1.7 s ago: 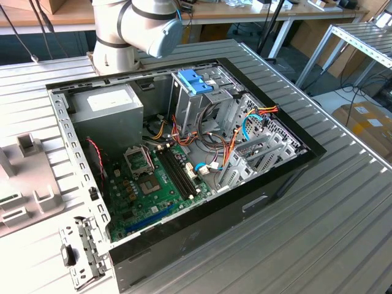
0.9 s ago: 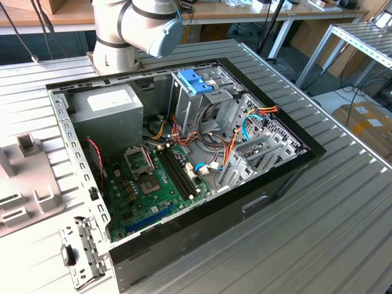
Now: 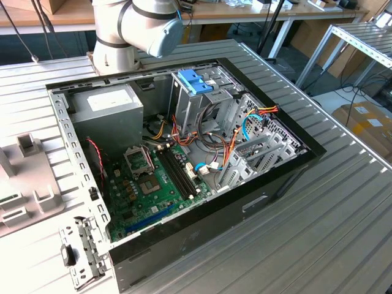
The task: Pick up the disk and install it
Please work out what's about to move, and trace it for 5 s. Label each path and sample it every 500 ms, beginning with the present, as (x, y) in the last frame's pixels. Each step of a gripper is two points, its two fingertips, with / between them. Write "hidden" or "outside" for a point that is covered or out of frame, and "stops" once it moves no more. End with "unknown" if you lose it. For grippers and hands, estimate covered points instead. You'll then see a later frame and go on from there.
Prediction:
hard disk in blue caddy: hidden hidden hidden hidden hidden (2, 77) (3, 73) (3, 70) (4, 67) (4, 64) (5, 62)

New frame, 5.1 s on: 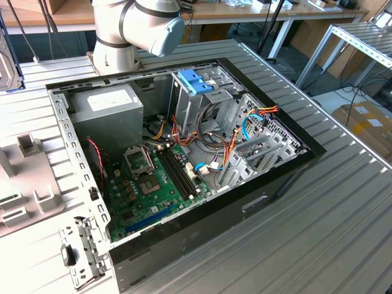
hard disk in blue caddy: (5, 61) (5, 59) (6, 57) (6, 56) (6, 54) (7, 53) (7, 52) stops

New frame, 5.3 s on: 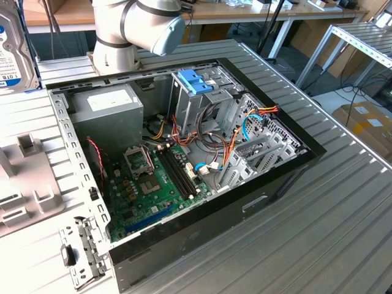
hard disk in blue caddy: (9, 49) (9, 49) (10, 48) (10, 48) (11, 47) (12, 47) (13, 47) (15, 47) (16, 47) (18, 47) (20, 47)

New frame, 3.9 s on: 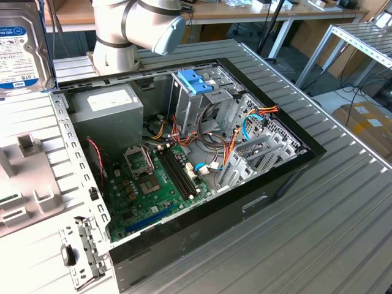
hard disk in blue caddy: (16, 47) (18, 47) (19, 47) (21, 47) (24, 47) (26, 47) (29, 47) (32, 47) (35, 47) (37, 47) (40, 47)
gripper: outside outside outside outside outside outside/(3, 45) (2, 33)/(7, 45) (5, 33)/(10, 45) (8, 33)/(13, 45) (11, 33)/(17, 45) (14, 33)/(20, 45)

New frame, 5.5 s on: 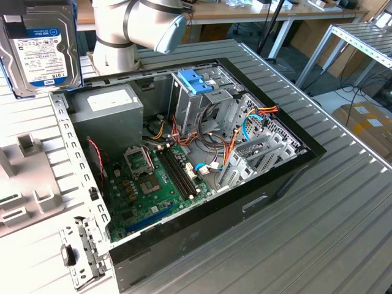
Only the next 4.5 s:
hard disk in blue caddy: (42, 47) (44, 48) (47, 48) (49, 48) (51, 48) (53, 48) (54, 48) (56, 48) (58, 48) (60, 48)
gripper: (17, 33)/(22, 45) (20, 33)/(26, 45) (23, 33)/(28, 45) (26, 33)/(31, 45) (28, 33)/(34, 45) (30, 33)/(36, 44) (32, 33)/(38, 44) (35, 33)/(41, 44) (37, 33)/(43, 44) (40, 33)/(46, 44)

